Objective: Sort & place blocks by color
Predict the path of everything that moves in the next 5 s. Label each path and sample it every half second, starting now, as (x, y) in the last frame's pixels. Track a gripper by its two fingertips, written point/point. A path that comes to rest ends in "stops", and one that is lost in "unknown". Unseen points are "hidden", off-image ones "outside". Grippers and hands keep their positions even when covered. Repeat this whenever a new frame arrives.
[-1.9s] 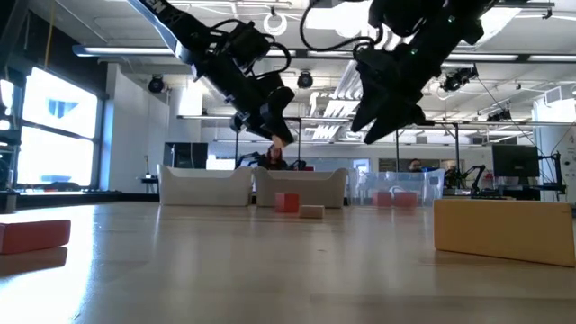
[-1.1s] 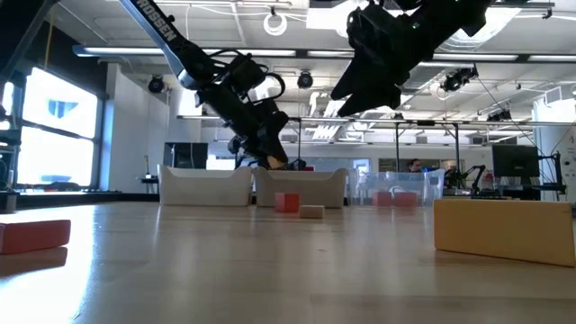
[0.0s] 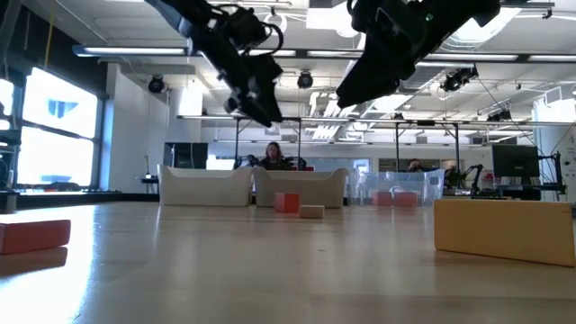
small natural wood block: (311, 212) (311, 212) (311, 212) (311, 212) (311, 212) (309, 201) (299, 157) (280, 103) (274, 83) (269, 73) (267, 70)
robot's left gripper: (274, 126)/(283, 122) (212, 130)/(218, 129) (199, 133)/(205, 128) (203, 139)/(208, 134) (205, 139)/(210, 134) (212, 137)/(221, 129) (233, 124)/(243, 106) (247, 111)/(258, 89) (268, 85)/(276, 60) (268, 86)/(277, 64) (272, 77)/(276, 65)
robot's right gripper: (338, 96)/(339, 106) (318, 115)/(321, 122) (316, 177)/(319, 176) (310, 201)/(315, 198) (312, 217)/(316, 214) (315, 214)/(316, 212) (304, 162)/(306, 160) (281, 109)/(283, 106) (276, 91)/(279, 88) (268, 72)/(272, 70) (269, 76)/(273, 73)

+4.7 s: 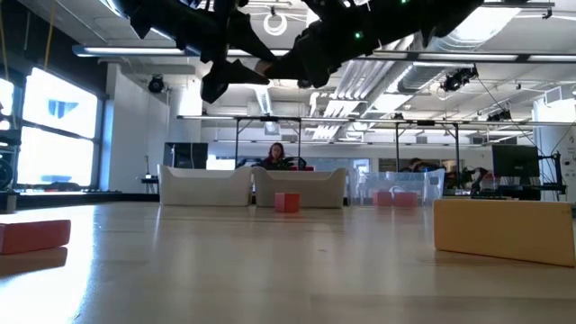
small natural wood block: (266, 69) (267, 71) (256, 100) (217, 139) hidden hidden hidden hidden hidden hidden hidden
robot's left gripper: (271, 82)/(278, 63) (273, 73)/(275, 66) (261, 97)/(262, 95) (219, 137)/(221, 137) (205, 164)/(207, 164) (199, 167)/(206, 168) (199, 159)/(206, 157) (199, 154)/(195, 147) (162, 141)/(143, 131) (124, 121)/(87, 106) (82, 121)/(22, 101)
robot's right gripper: (267, 74)/(270, 71) (269, 77)/(273, 73) (274, 86)/(284, 78) (280, 99)/(290, 92) (279, 96)/(288, 90) (283, 105)/(292, 99) (283, 107)/(291, 102) (285, 111)/(293, 105) stops

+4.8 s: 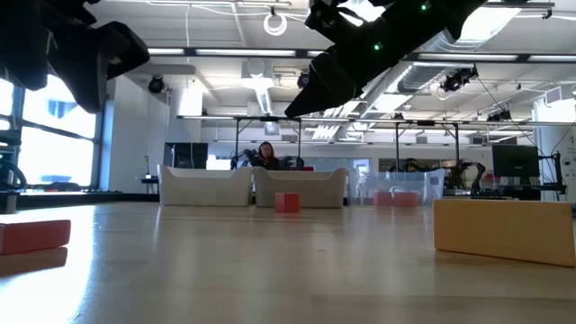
long flat red block: (32, 236) (32, 236) (32, 236) (41, 232) (84, 220) (186, 195) (243, 163) (276, 139) (291, 129) (296, 128) (314, 156)
robot's left gripper: (98, 113)/(50, 93) (59, 168)/outside (32, 221)/outside (37, 241)/outside (80, 220)/(54, 224) (175, 198)/(165, 205) (241, 163)/(239, 171) (264, 142)/(264, 151) (282, 129)/(283, 137) (285, 130)/(286, 139) (279, 145)/(281, 158)
robot's right gripper: (287, 114)/(296, 109) (287, 114)/(296, 109) (288, 115)/(296, 110) (289, 117)/(297, 111) (282, 114)/(288, 115) (278, 103)/(284, 117) (275, 103)/(287, 123) (276, 108)/(291, 129) (283, 119)/(296, 134) (290, 128)/(293, 131) (312, 156)/(315, 157)

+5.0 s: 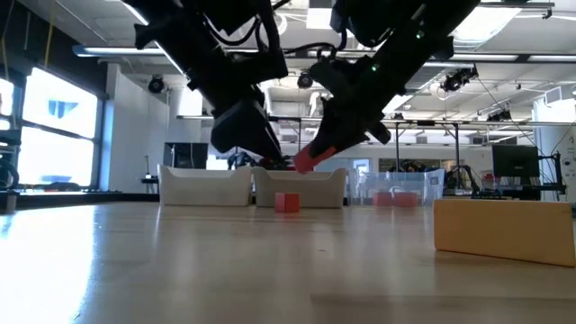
long flat red block: (314, 156) (343, 159) (370, 150) (380, 147) (374, 170) (362, 202) stops
robot's left gripper: (279, 145)/(281, 158) (273, 150)/(276, 162) (276, 155)/(279, 165) (277, 155)/(279, 166) (277, 158)/(278, 168) (270, 163)/(271, 173) (266, 165)/(267, 175) stops
robot's right gripper: (312, 156)/(315, 157) (344, 178)/(347, 178) (374, 144)/(376, 144) (381, 151)/(383, 151) (370, 171)/(375, 172) (368, 152)/(378, 156) (373, 134)/(382, 141) (420, 138)/(427, 146) (501, 141)/(505, 148) outside outside

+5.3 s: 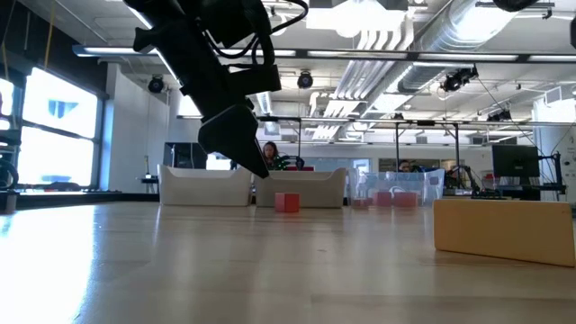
orange-yellow cube: hidden hidden hidden hidden hidden (460, 116) (391, 68) (353, 43) (344, 38) (342, 38) (340, 47)
robot's left gripper: (265, 165)/(267, 175) (267, 166)/(268, 175) (267, 166)/(268, 175) (268, 165)/(270, 174) (301, 142)/(301, 152) (320, 118)/(321, 129) (340, 75)/(344, 85) (345, 54)/(352, 63) (348, 36)/(357, 44) (349, 37)/(355, 44) (346, 48)/(350, 53)
robot's right gripper: outside outside outside outside outside (459, 115)/(460, 126) (382, 59)/(383, 71) (352, 44)/(353, 56) (342, 31)/(343, 44) (342, 32)/(343, 45) (339, 29)/(343, 55)

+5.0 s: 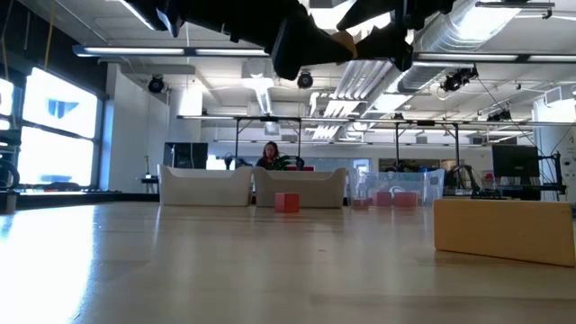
orange-yellow cube: (340, 47) (320, 80) (292, 123) (283, 134) (284, 137) hidden hidden hidden hidden hidden hidden
robot's left gripper: (346, 48)/(350, 53) (326, 80)/(330, 87) (292, 127)/(296, 133) (285, 136)/(288, 140) (284, 140)/(288, 142) (282, 141)/(288, 144) (263, 141)/(269, 147) (242, 110)/(242, 109) (209, 71)/(191, 60) (133, 58)/(87, 33) (43, 90)/outside
robot's right gripper: (339, 29)/(343, 55) (339, 47)/(346, 69) (338, 63)/(345, 79) (331, 76)/(341, 89) (321, 103)/(332, 114) stops

